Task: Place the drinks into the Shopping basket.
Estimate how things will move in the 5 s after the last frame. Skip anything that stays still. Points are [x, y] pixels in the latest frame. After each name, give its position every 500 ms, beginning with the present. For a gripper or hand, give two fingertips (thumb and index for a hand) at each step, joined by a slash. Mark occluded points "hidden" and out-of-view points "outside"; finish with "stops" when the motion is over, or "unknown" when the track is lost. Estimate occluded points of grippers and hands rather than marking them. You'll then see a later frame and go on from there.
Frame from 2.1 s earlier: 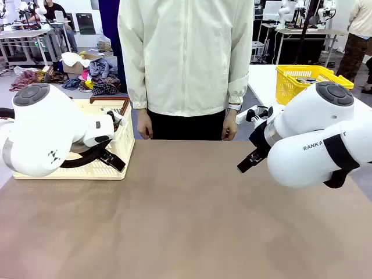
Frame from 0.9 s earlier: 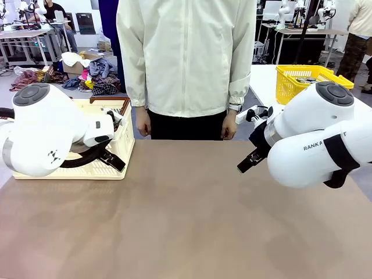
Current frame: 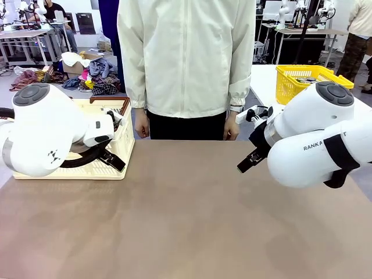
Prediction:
green soda can: [298, 91] [298, 91] [298, 91] [298, 91] [298, 91] [298, 91] [298, 91] [297, 81] [291, 72] [218, 121] [96, 195]
hand on the left: [148, 135]/[144, 138] [150, 136]/[146, 139] [151, 136]/[147, 139] [151, 135]/[147, 138] [153, 133]/[149, 137] [176, 134]/[173, 140] [189, 134]/[186, 140] [173, 135]/[170, 141] [161, 136]/[157, 141] [145, 129]/[142, 132] [139, 117]/[137, 120]
hand on the right: [224, 138]/[227, 141] [224, 138]/[228, 140] [223, 137]/[226, 139] [221, 135]/[225, 137] [223, 130]/[227, 132] [258, 94]/[263, 96] [290, 73]/[298, 75] [294, 70]/[303, 72] [284, 63]/[295, 66] [217, 113]/[224, 119] [110, 188]/[107, 202]
robot's left gripper: [122, 170]/[103, 159] [121, 191]/[101, 182] [74, 138]/[62, 152] outside outside outside stops
robot's right gripper: [259, 157]/[240, 170] [269, 181]/[248, 188] [310, 161]/[304, 146] outside outside outside stops

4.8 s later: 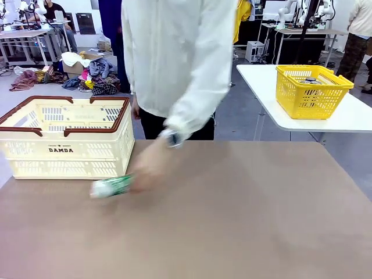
green soda can: [115, 186] [66, 209] [66, 213] [63, 224] [60, 224] [62, 214] stops
hand on the left: [139, 117]/[137, 120] outside [141, 115]/[140, 117] [149, 119]/[146, 122] outside outside outside outside outside [149, 119]/[146, 122] [160, 128]/[157, 132]
hand on the right: [130, 177]/[129, 191] [78, 203]/[74, 219] [163, 169]/[166, 177] [177, 156]/[179, 164] [76, 209]/[66, 227] [78, 208]/[71, 221] [80, 208]/[74, 221] [81, 208]/[75, 220] [81, 207]/[74, 218] [182, 138]/[186, 141] [233, 135]/[237, 138]
robot's left gripper: outside outside outside outside [3, 168]/[16, 161] outside outside outside outside outside outside/[8, 169]

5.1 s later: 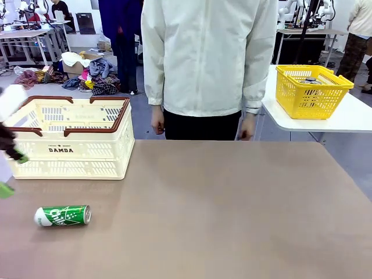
green soda can: [63, 216] [63, 216] [63, 216] [63, 215] [62, 215] [61, 215] [50, 208] [33, 195] [16, 182] [3, 173] [15, 153]
hand on the left: [162, 131]/[159, 134] [160, 123]/[157, 126] [153, 127]/[149, 131] [150, 129]/[146, 132] [148, 128]/[145, 131] [149, 124]/[146, 127] [149, 123]/[146, 127] [150, 127]/[147, 130] [151, 130]/[148, 133] stops
hand on the right: [239, 138]/[243, 141] [240, 139]/[244, 142] outside outside [205, 116]/[212, 124] [216, 120]/[220, 125] [221, 126]/[224, 129] [220, 130]/[224, 133] [219, 135]/[223, 138] [221, 138]/[225, 140] [221, 138]/[225, 139]
robot's left gripper: [6, 196]/[23, 165] [32, 192]/[46, 162] [47, 198]/[59, 171] [63, 213]/[75, 189] [64, 221]/[73, 199] [64, 229]/[73, 208] [66, 231]/[74, 216] [70, 227]/[74, 218] [25, 205]/[34, 194] [3, 201]/[12, 188] [13, 177]/[22, 167]

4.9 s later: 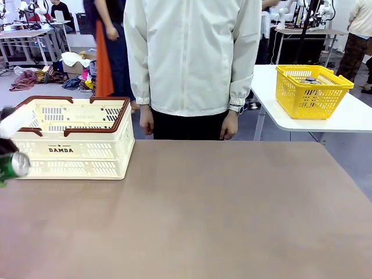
green soda can: [6, 167] [52, 98] [64, 105] [76, 113] [83, 125] [83, 131] [84, 139] [93, 156] [94, 167] stops
blue Pocari Sweat can: [308, 91] [308, 91] [308, 91] [308, 91] [308, 91] [308, 91] [308, 91] [308, 91] [307, 83] [310, 68] [333, 143]
hand on the left: [152, 132]/[148, 135] [152, 133]/[148, 135] [152, 132]/[149, 135] [153, 131]/[150, 134] [153, 129]/[149, 133] [157, 131]/[153, 136] [166, 134]/[163, 139] [177, 134]/[174, 139] [176, 134]/[173, 139] [170, 133]/[166, 137] [164, 121]/[161, 125]
hand on the right: [221, 138]/[225, 139] [221, 138]/[225, 139] [220, 136]/[224, 137] [219, 134]/[223, 136] [218, 132]/[222, 134] [222, 128]/[226, 130] [236, 113]/[240, 115] [280, 75]/[289, 75] [303, 74]/[316, 73] [307, 67]/[320, 60] [327, 138]/[348, 136]
robot's left gripper: [6, 192]/[16, 181] [61, 118]/[66, 112] [86, 121]/[89, 117] [87, 123]/[89, 119] [92, 139]/[93, 134] [92, 149]/[94, 144] [90, 147]/[93, 140] [87, 142]/[91, 131] [81, 123]/[84, 114] [41, 90]/[52, 100] outside

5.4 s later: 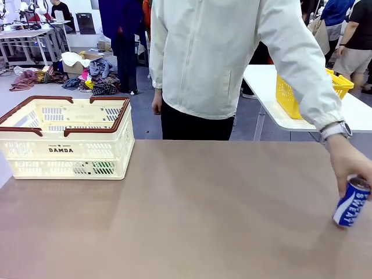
green soda can: [303, 94] [303, 94] [303, 94] [303, 94] [303, 94] [303, 94] [303, 94] [303, 94] [306, 84] [313, 59] [290, 96]
hand on the left: [160, 112]/[157, 115] [159, 123]/[156, 126] [161, 127]/[158, 130] [164, 129]/[160, 133] [166, 131]/[163, 135] [163, 131]/[159, 135] [163, 133]/[159, 137] [164, 134]/[160, 138] [164, 135]/[160, 139] [163, 134]/[159, 138] [159, 131]/[155, 134]
hand on the right: [342, 195]/[370, 198] [292, 145]/[305, 150] [272, 134]/[279, 139] [258, 133]/[264, 137] [245, 132]/[248, 135] [233, 127]/[236, 130] [262, 103]/[268, 105] [291, 78]/[299, 80] [308, 61]/[319, 59] [309, 55]/[320, 47] [283, 97]/[298, 94]
robot's right gripper: outside outside outside outside outside outside outside/[368, 158] outside/[355, 168] outside/[345, 177] [363, 190]/[328, 186] [364, 201]/[329, 198]

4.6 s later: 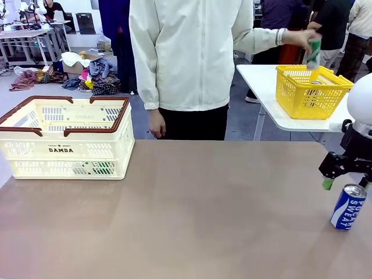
blue Pocari Sweat can: [349, 207] [350, 207] [351, 207] [351, 208] [365, 201] hidden [371, 171] [323, 154] [273, 137] [230, 124] [214, 135]
green soda can: [314, 53] [284, 106] [253, 159] [245, 209] [240, 222] stops
hand on the left: [163, 134]/[159, 138] [158, 130]/[154, 133] [152, 126]/[148, 129] [151, 115]/[149, 117] [152, 112]/[149, 115] [149, 114]/[147, 117] [147, 121]/[144, 124] [155, 124]/[152, 127] [162, 127]/[159, 130] [165, 128]/[162, 131] [161, 125]/[158, 128]
hand on the right: [309, 53]/[320, 44] [276, 108]/[293, 107] [243, 162]/[265, 170] [232, 208]/[259, 217] [224, 226]/[254, 237] [224, 217]/[255, 231] [228, 123]/[250, 133] [236, 126]/[250, 134] [244, 130]/[249, 134] [242, 135]/[246, 138] outside
robot's right gripper: [361, 192]/[327, 188] [365, 201]/[329, 199] [368, 202]/[333, 200] [369, 210]/[347, 209] outside/[367, 201] outside outside [358, 178]/[351, 169] [295, 151]/[289, 140] [225, 126]/[214, 116] [230, 138]/[218, 131]

